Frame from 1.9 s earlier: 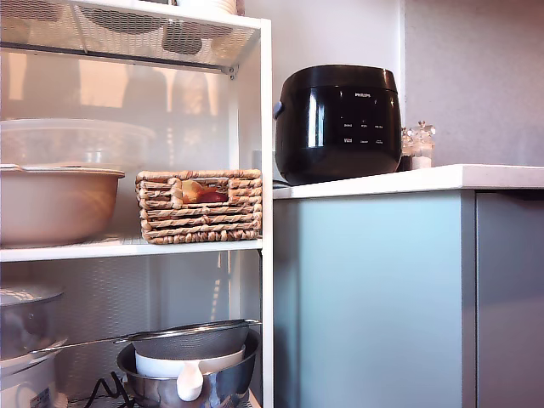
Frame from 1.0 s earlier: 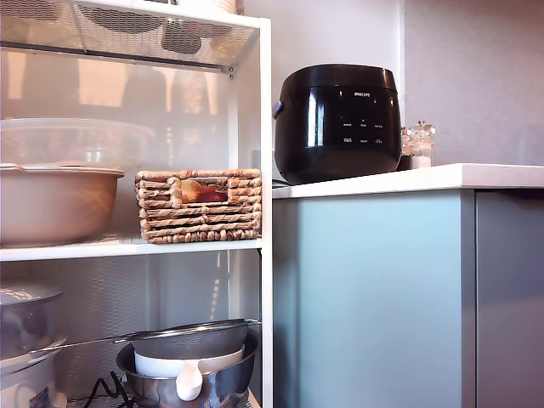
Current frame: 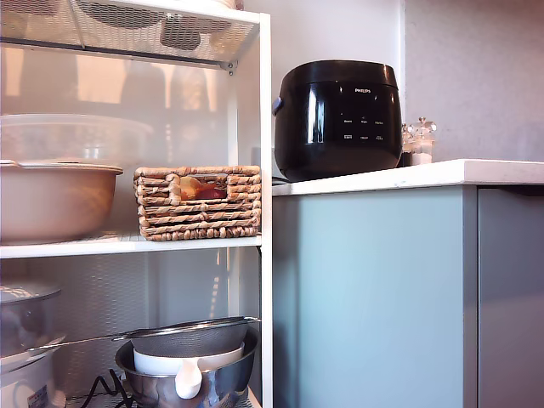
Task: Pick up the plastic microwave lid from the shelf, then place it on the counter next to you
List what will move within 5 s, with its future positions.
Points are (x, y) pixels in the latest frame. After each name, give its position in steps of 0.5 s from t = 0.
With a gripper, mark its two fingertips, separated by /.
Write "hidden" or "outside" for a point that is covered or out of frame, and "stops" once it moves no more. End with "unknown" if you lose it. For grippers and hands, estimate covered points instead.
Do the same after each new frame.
clear plastic microwave lid: (66, 142) (66, 142) (65, 140) (65, 140) (64, 140) (62, 140) (59, 136) (53, 124) (60, 119) (74, 119) (88, 116)
black robot gripper: outside outside (21, 76)/(19, 56) (28, 97)/(29, 83) (32, 116)/(34, 104) (37, 136)/(39, 126) (39, 139)/(42, 132) (37, 120)/(40, 115) (49, 114)/(51, 110) (69, 116)/(71, 113) (87, 112)/(90, 110)

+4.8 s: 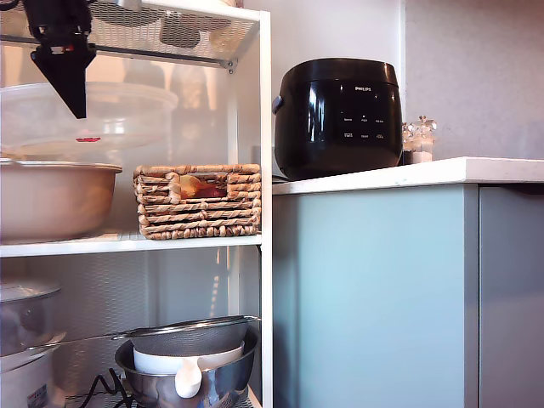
clear plastic microwave lid: (82, 119) (97, 111) (126, 102) (213, 90) (289, 80) (368, 100) (428, 94) (444, 87) (450, 99) (455, 116) (459, 129)
black robot gripper: (81, 117)/(83, 115) (97, 105)/(100, 102) (129, 91)/(132, 89) (219, 70)/(221, 67) (290, 60)/(293, 56) (358, 104)/(362, 100) (397, 119)/(401, 114) (409, 119)/(413, 113) (412, 117)/(415, 106) (413, 115)/(414, 99) (411, 110)/(411, 92)

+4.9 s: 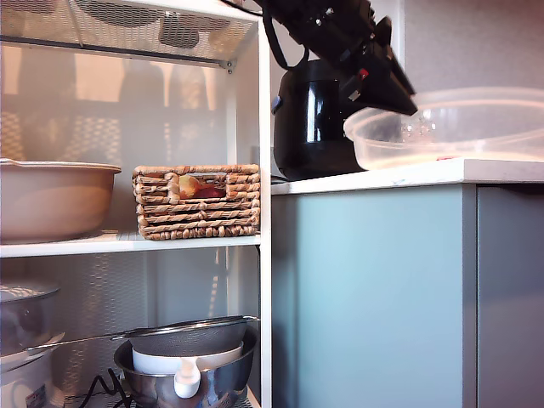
clear plastic microwave lid: (459, 129) (457, 131) (456, 132) (454, 133) (452, 133) (453, 136) (416, 138) (417, 138) (418, 138) (421, 138) (436, 138)
black robot gripper: (414, 113)/(414, 94) (401, 99)/(401, 84) (387, 84)/(389, 74) (374, 70)/(377, 65) (394, 139)/(397, 133) (416, 106)/(419, 101) (442, 92)/(445, 87) (364, 83)/(368, 79) (297, 104)/(301, 100) (310, 161)/(315, 158) (335, 166)/(339, 163)

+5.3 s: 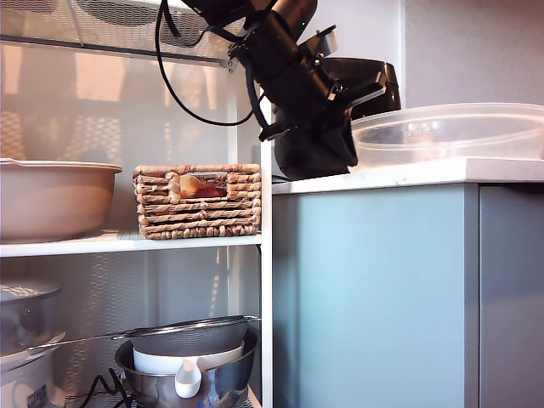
clear plastic microwave lid: (450, 138) (465, 138) stops
black robot gripper: (352, 166)/(356, 162) (376, 149)/(380, 145) (332, 169)/(337, 165) (284, 148)/(288, 145) (229, 115)/(233, 112) (183, 102)/(187, 99) (136, 76)/(141, 74) (77, 47)/(81, 43) (32, 48)/(36, 44) outside outside

